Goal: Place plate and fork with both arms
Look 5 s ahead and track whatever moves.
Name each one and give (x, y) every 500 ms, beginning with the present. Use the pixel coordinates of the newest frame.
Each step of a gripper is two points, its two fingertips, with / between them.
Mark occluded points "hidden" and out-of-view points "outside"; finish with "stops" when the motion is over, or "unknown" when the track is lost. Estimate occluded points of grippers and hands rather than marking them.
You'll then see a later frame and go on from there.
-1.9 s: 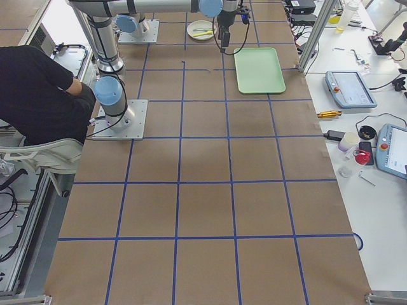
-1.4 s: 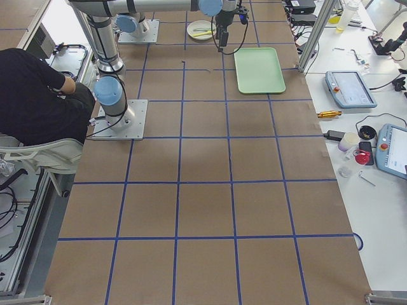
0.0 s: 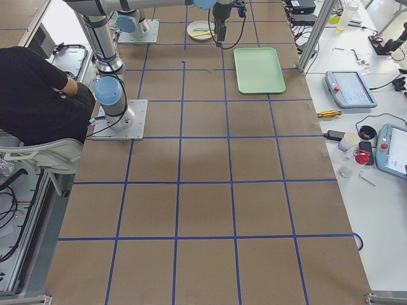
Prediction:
white round plate: (201, 30) (201, 30) (201, 30) (201, 30) (201, 30) (201, 30) (201, 30) (201, 30) (208, 24) (225, 29) (244, 35)
yellow plastic fork: (202, 34) (202, 34) (202, 34) (202, 34) (202, 34) (202, 34) (202, 34) (202, 34) (208, 27) (225, 32) (244, 40)
pale green spoon: (202, 29) (202, 29) (202, 29) (202, 29) (202, 29) (202, 29) (202, 29) (202, 29) (209, 23) (226, 28) (245, 35)
left gripper: (219, 46)/(219, 43) (219, 47)/(219, 44) (219, 49)/(219, 46) (219, 52)/(219, 49) (219, 54)/(219, 51) (218, 56)/(219, 52) (218, 57)/(218, 54) stops
right gripper: outside outside outside (201, 15)/(201, 11) (201, 18)/(201, 15) (200, 23)/(200, 20) (200, 24)/(200, 21) (200, 24)/(200, 22) (206, 17)/(206, 16) (223, 22)/(223, 20) (241, 29)/(241, 26)

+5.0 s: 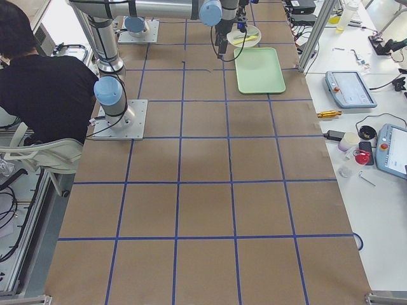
white round plate: (244, 36) (250, 51) (255, 64) stops
yellow plastic fork: (245, 40) (251, 55) (256, 69) stops
pale green spoon: (245, 35) (251, 50) (257, 63) stops
left gripper: (220, 58)/(221, 55) (221, 59)/(221, 56) (223, 60)/(223, 56) (235, 59)/(235, 56) (248, 59)/(248, 55) (253, 63)/(253, 59) (254, 68)/(254, 64) (256, 72)/(256, 69) stops
right gripper: (242, 29)/(242, 27) (247, 44)/(247, 41) (251, 57)/(251, 54) (250, 51)/(250, 48) (249, 45)/(249, 42) (246, 38)/(246, 34) (243, 29)/(243, 26) (240, 23)/(240, 20) stops

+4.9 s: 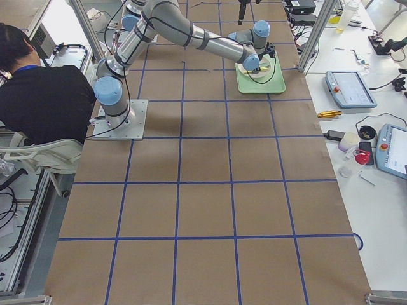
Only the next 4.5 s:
yellow plastic fork: (255, 71) (256, 69) (257, 68) (257, 75) (257, 83) (258, 87) stops
left gripper: (256, 72)/(256, 70) (257, 69)/(257, 68) (258, 68)/(258, 66) (257, 75)/(257, 72) (257, 82)/(257, 79) (256, 80)/(256, 76) (251, 72)/(252, 69) (238, 62)/(239, 59) (227, 57)/(227, 53) (224, 53)/(225, 50)

